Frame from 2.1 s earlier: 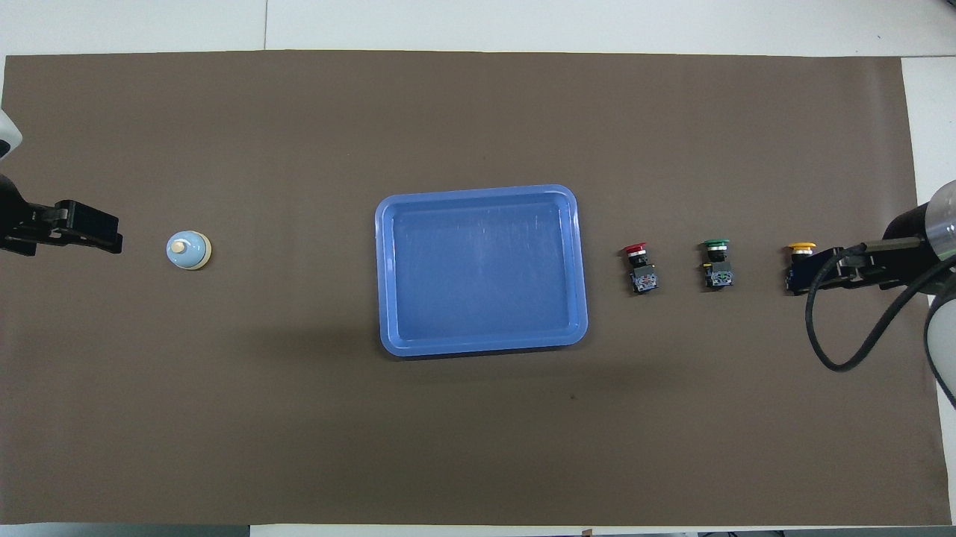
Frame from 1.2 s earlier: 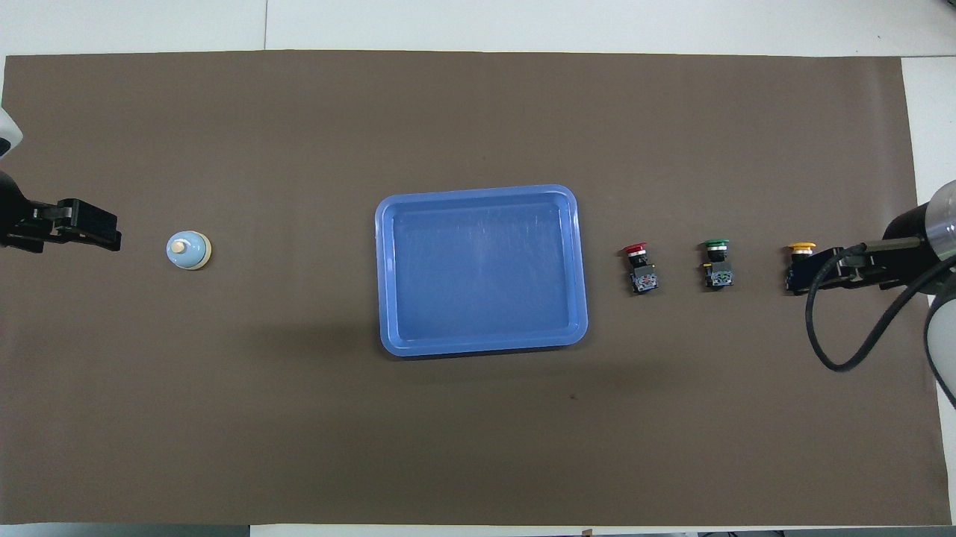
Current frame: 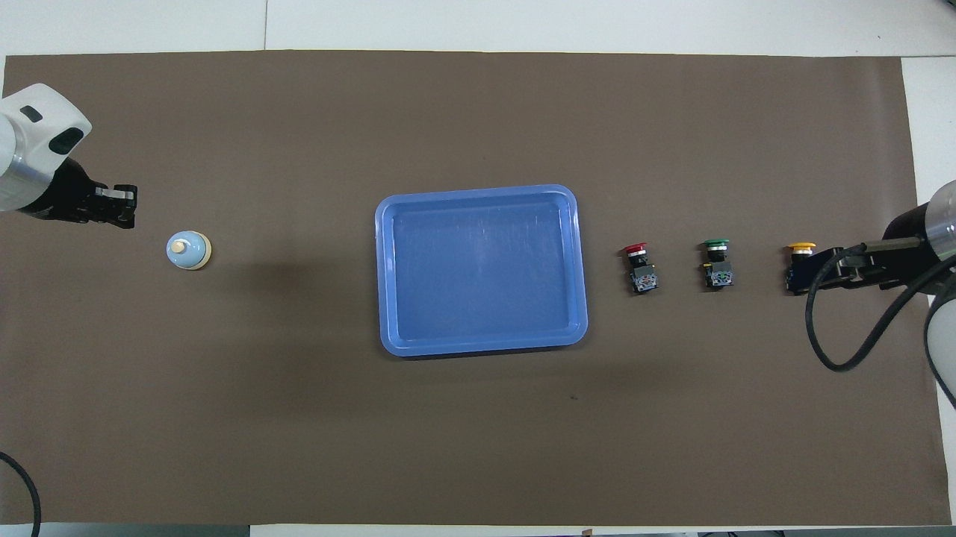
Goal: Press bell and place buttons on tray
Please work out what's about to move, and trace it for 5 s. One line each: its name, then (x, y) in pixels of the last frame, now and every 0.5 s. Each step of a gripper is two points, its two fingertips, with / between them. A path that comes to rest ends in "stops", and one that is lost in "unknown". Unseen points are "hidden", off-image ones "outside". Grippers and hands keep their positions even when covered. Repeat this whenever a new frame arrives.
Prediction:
robot's left gripper: (127, 220)/(126, 220) (155, 234)/(155, 234) (175, 250)/(175, 250) (160, 246)/(159, 246) (137, 227)/(89, 231) (122, 250)/(48, 254) (128, 272)/(51, 273) (115, 283)/(35, 286) stops
robot's right gripper: (879, 280)/(798, 285) (879, 280)/(798, 285) (879, 280)/(798, 285) (879, 280)/(798, 285) (879, 280)/(798, 285) (901, 281)/(820, 282) (907, 279)/(826, 279) (933, 258)/(856, 257) (901, 241)/(838, 244) (853, 258)/(796, 262) (839, 271)/(787, 273)

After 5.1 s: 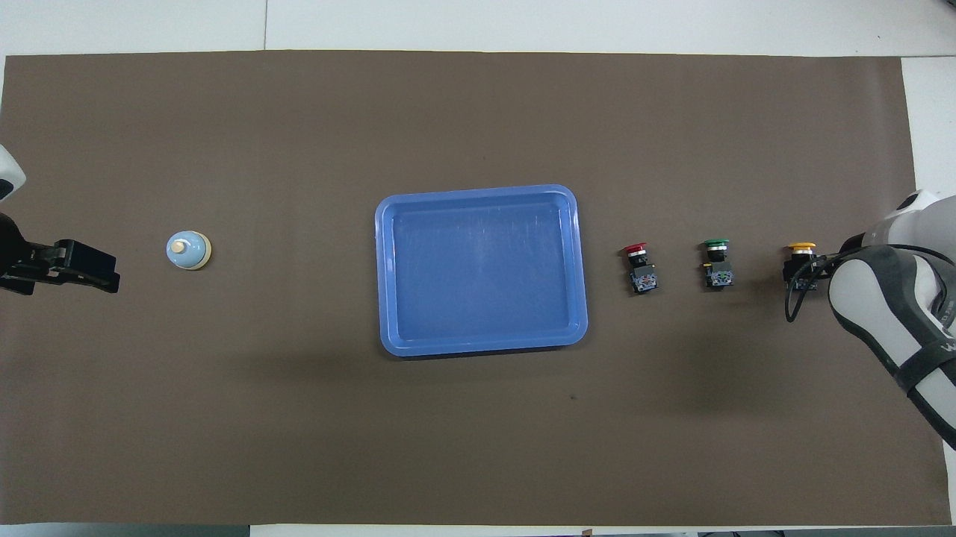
yellow push button: (802, 267) (802, 267) (796, 257) hidden hidden hidden hidden hidden (548, 291) stops
robot's right gripper: (838, 273)/(786, 274) (827, 276)/(778, 276) (810, 271)/(787, 272) (742, 240)/(717, 243) (583, 284)/(557, 283) (559, 296)/(536, 294) (558, 299)/(535, 298) (561, 301)/(532, 300) (617, 266)/(561, 264) (746, 248)/(690, 247) (747, 269)/(694, 266)

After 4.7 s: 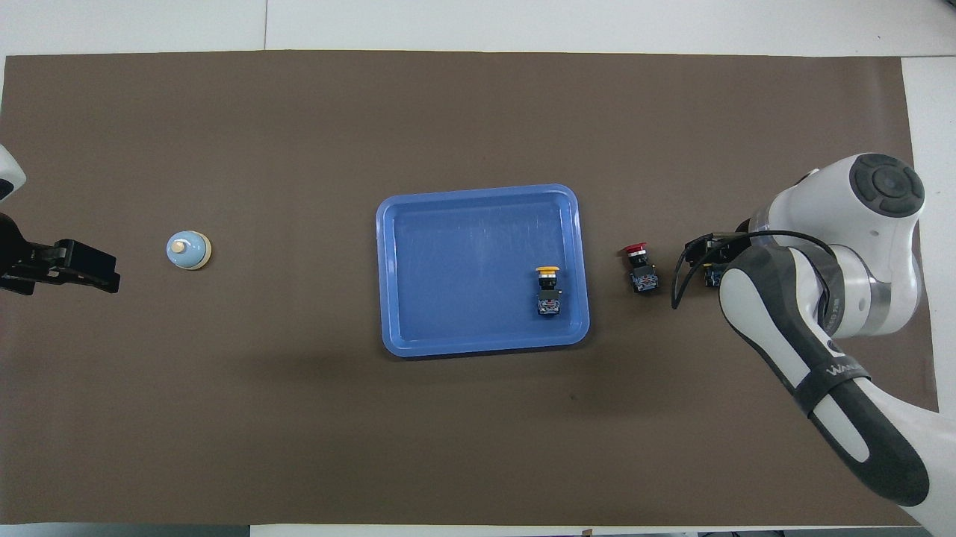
green push button: (717, 264) (717, 264) (718, 263) (704, 237) hidden hidden hidden hidden (494, 288) stops
robot's right gripper: (747, 262)/(693, 260) (748, 272)/(696, 269) (734, 274)/(700, 272) (718, 247)/(694, 247) (607, 257)/(583, 259) (522, 292)/(499, 293) (507, 295)/(484, 296) (509, 296)/(479, 296) (546, 272)/(490, 270) (679, 235)/(623, 241) (674, 264)/(622, 271)

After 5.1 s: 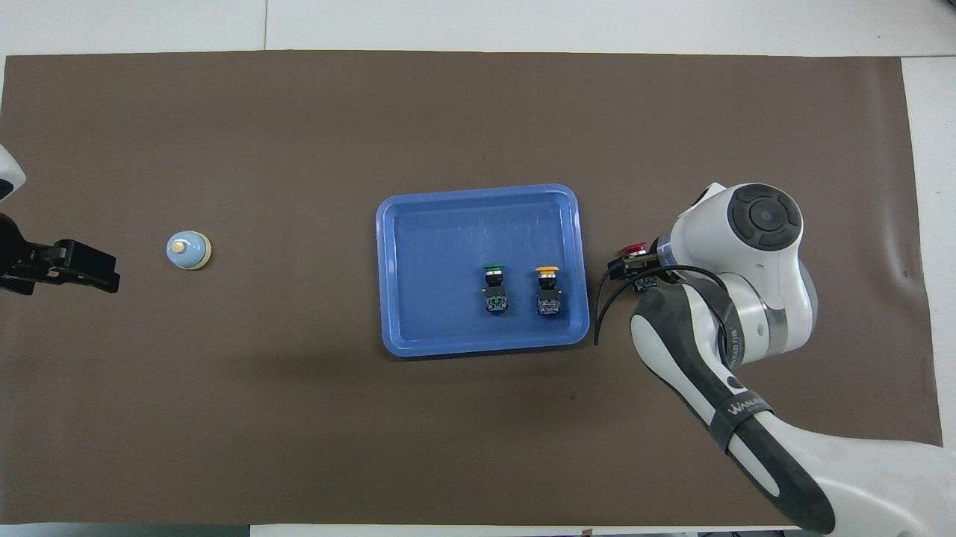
red push button: (641, 268) (635, 262) (626, 250) (593, 237) hidden hidden hidden (439, 294) stops
robot's left gripper: (109, 283)/(29, 286) (109, 283)/(29, 286) (109, 283)/(29, 286) (109, 283)/(29, 286) (109, 283)/(29, 286) (109, 283)/(29, 286) (109, 283)/(29, 286) (109, 283)/(29, 286) (110, 281)/(30, 284) (93, 259)/(67, 260) (106, 259)/(106, 259)
robot's right gripper: (673, 266)/(621, 273) (665, 279)/(620, 285) (642, 274)/(620, 278) (555, 263)/(529, 266) (455, 294)/(431, 296) (453, 304)/(431, 306) (467, 294)/(411, 297) (630, 221)/(559, 229) (803, 230)/(724, 235) (840, 242)/(762, 241) (871, 240)/(791, 236)

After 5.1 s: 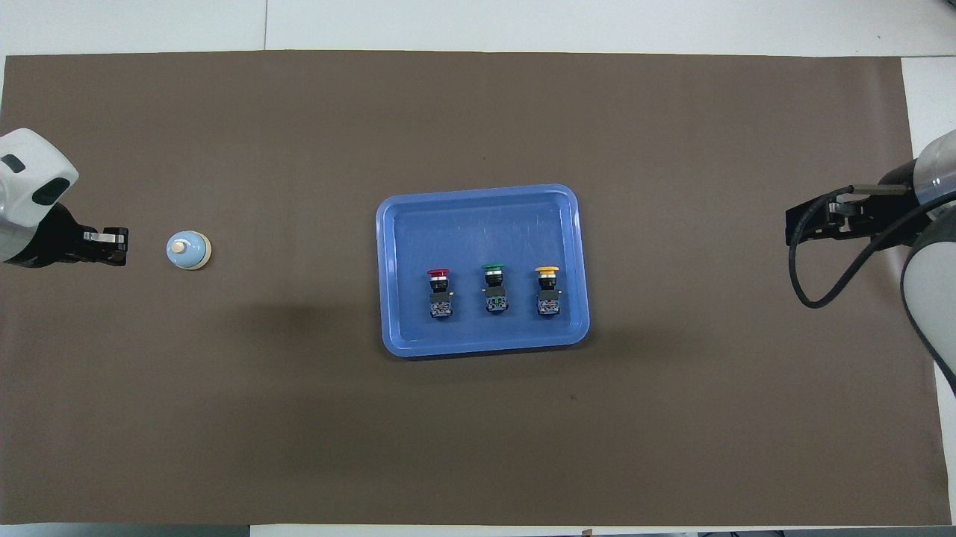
robot's left gripper: (117, 257)/(117, 257) (165, 250)/(165, 250) (176, 246)/(175, 246) (162, 243)/(161, 243) (155, 255)/(103, 257) (134, 276)/(60, 279) (127, 277)/(51, 280) (126, 273)/(50, 277) (127, 274)/(51, 277) (120, 262)/(43, 265) (119, 244)/(42, 248)

